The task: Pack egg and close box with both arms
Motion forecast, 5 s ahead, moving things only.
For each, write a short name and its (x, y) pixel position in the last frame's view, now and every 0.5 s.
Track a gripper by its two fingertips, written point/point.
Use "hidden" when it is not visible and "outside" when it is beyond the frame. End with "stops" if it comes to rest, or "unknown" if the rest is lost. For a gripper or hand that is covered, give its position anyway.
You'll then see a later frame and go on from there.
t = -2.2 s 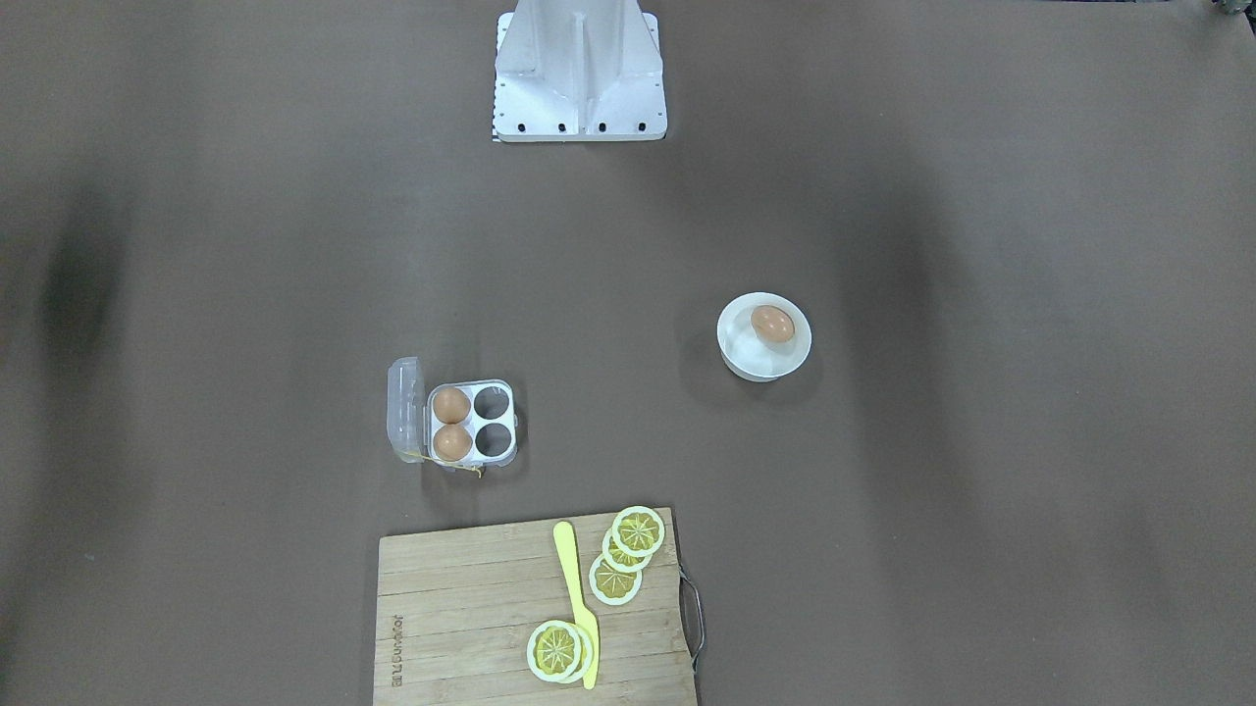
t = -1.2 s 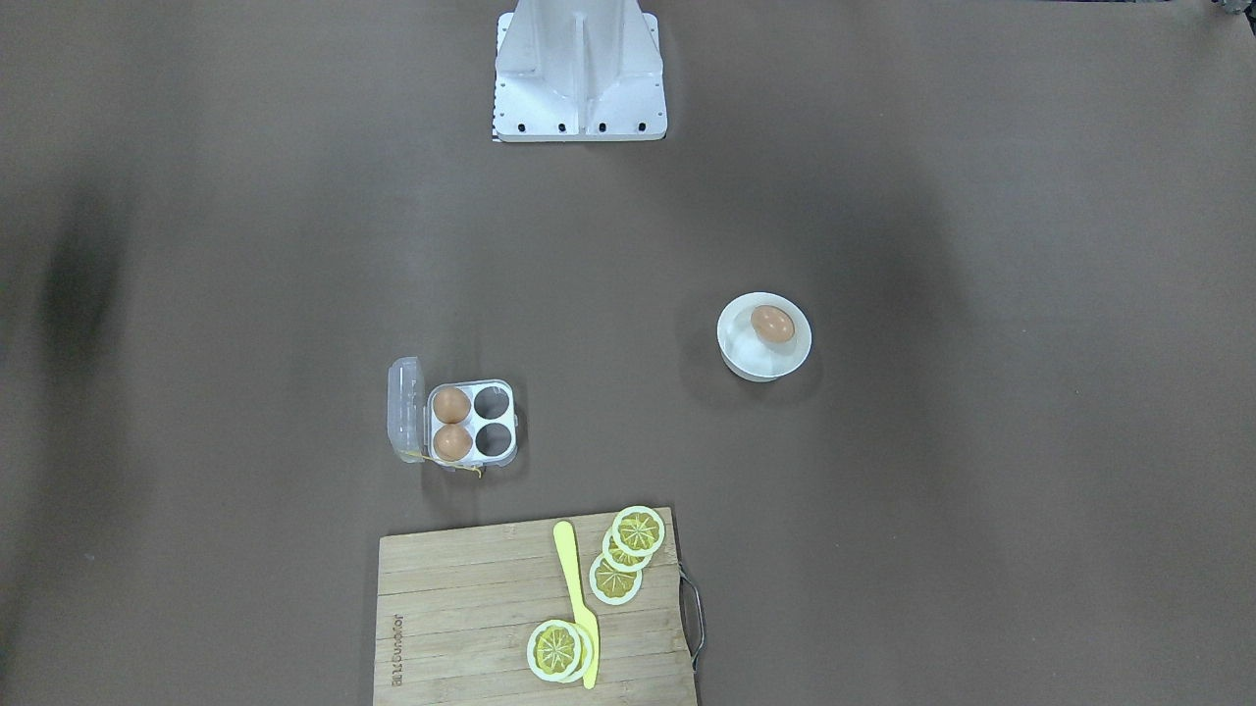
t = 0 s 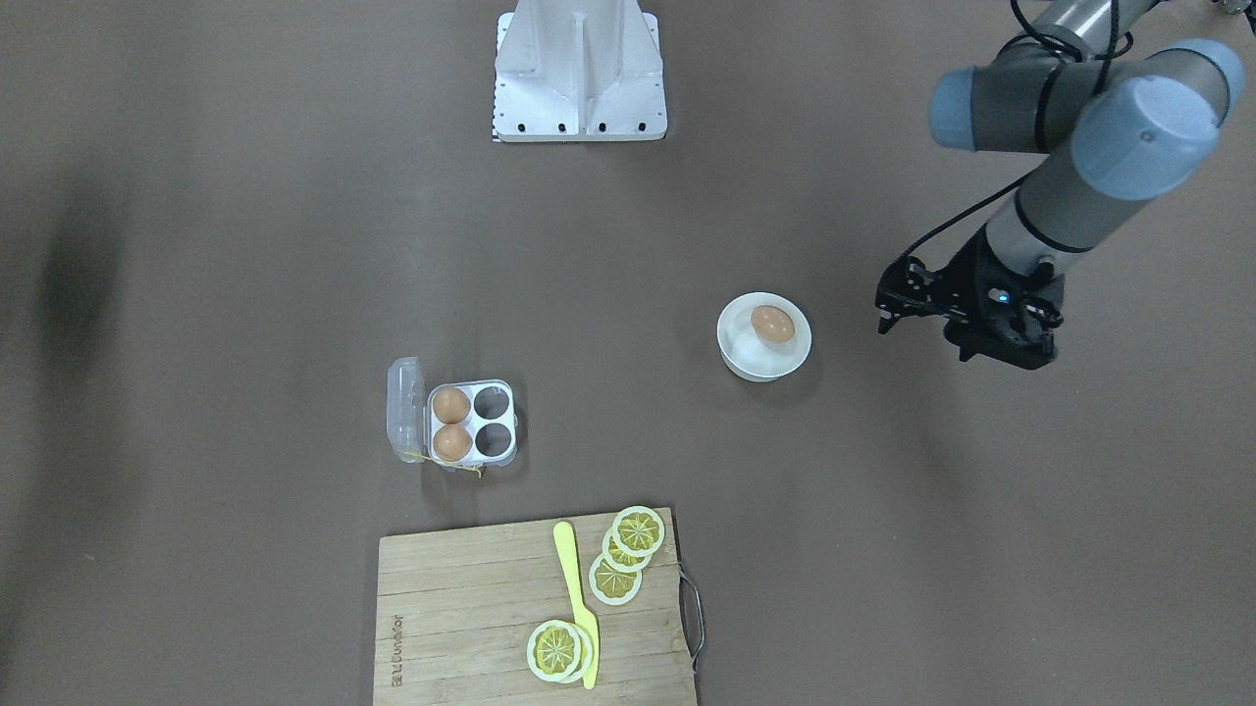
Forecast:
robot's left gripper: (933, 347)/(860, 323) (839, 316)/(776, 295) (808, 312)/(749, 294) (802, 335)/(745, 317) (802, 338)/(746, 321) (796, 334)/(741, 317) (798, 336)/(744, 319) (796, 337)/(747, 322) (794, 336)/(747, 321) (787, 338)/(744, 324) (783, 336)/(741, 322)

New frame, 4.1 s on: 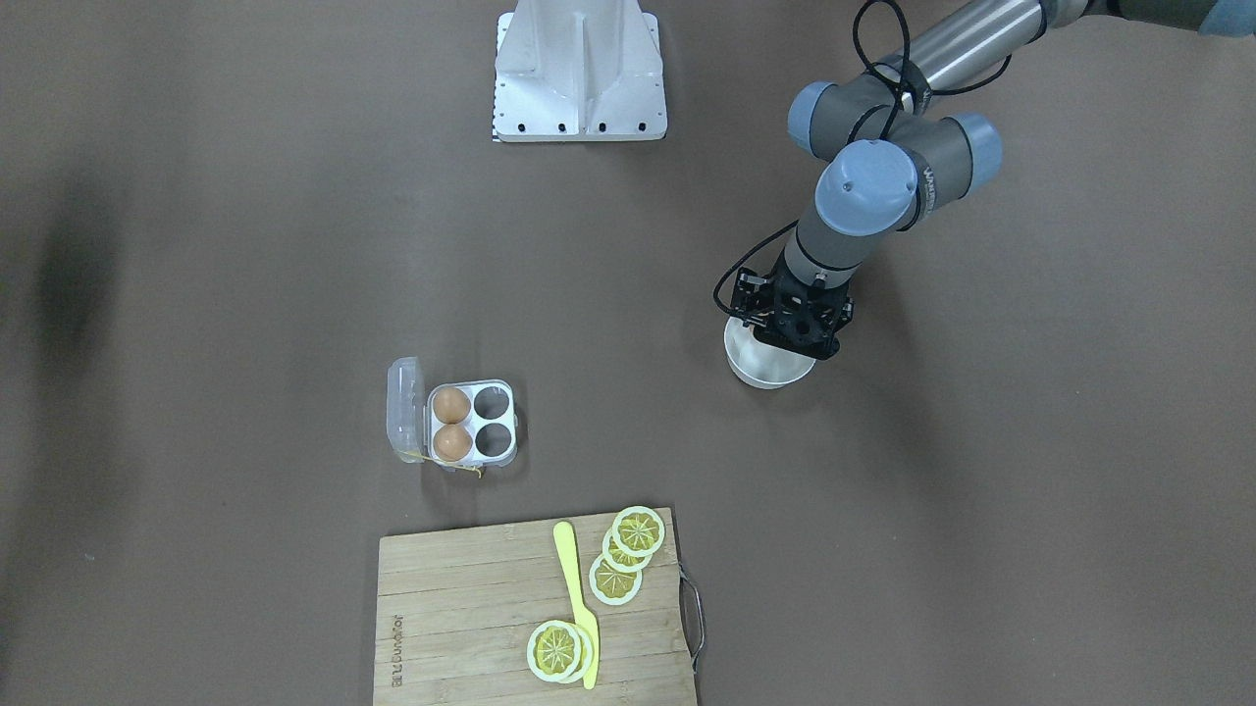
brown egg: hidden hidden hidden hidden hidden (597, 397) (552, 393) (507, 390) (487, 391) stops
robot's left gripper: (792, 336)/(745, 322) (786, 338)/(743, 324) (783, 336)/(740, 322) (777, 343)/(730, 327) (701, 384)/(651, 368) (605, 416)/(551, 401) (533, 400)/(480, 388) (511, 400)/(459, 391) (505, 405)/(453, 397) (515, 400)/(450, 391) (520, 397)/(445, 386)

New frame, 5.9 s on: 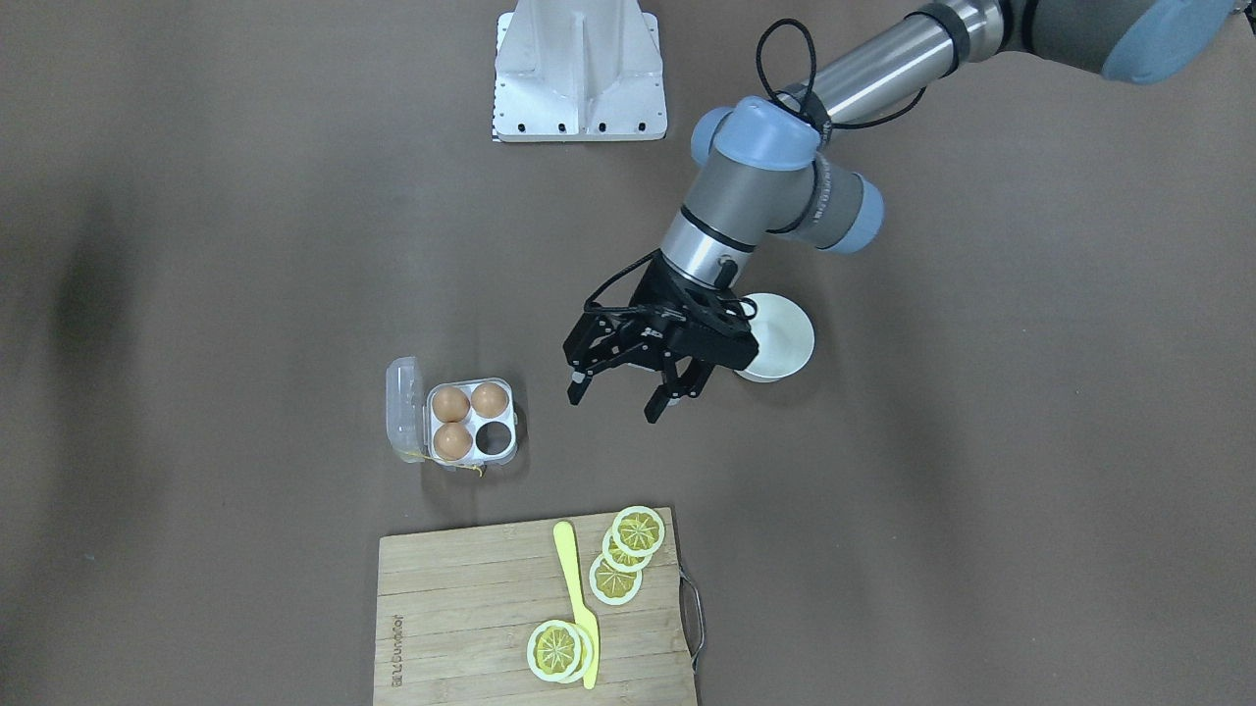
robot's left gripper: (642, 418)/(571, 400) (823, 441)/(754, 419) (1006, 446)/(939, 422) (1084, 430)/(1019, 409) (1138, 414)/(1072, 392) (1161, 403)/(1096, 380) (1174, 404)/(1108, 380) (1211, 385)/(1145, 360) (1223, 378)/(1157, 354) (1254, 372)/(1185, 350) outside/(1231, 342)
robot's right gripper: outside outside (30, 415)/outside (127, 382)/(39, 408) (267, 370)/(198, 392) (285, 414)/(233, 432) (312, 469)/(265, 490) (395, 449)/(350, 472) (440, 423)/(392, 447) (327, 455)/(245, 480) (54, 503)/outside

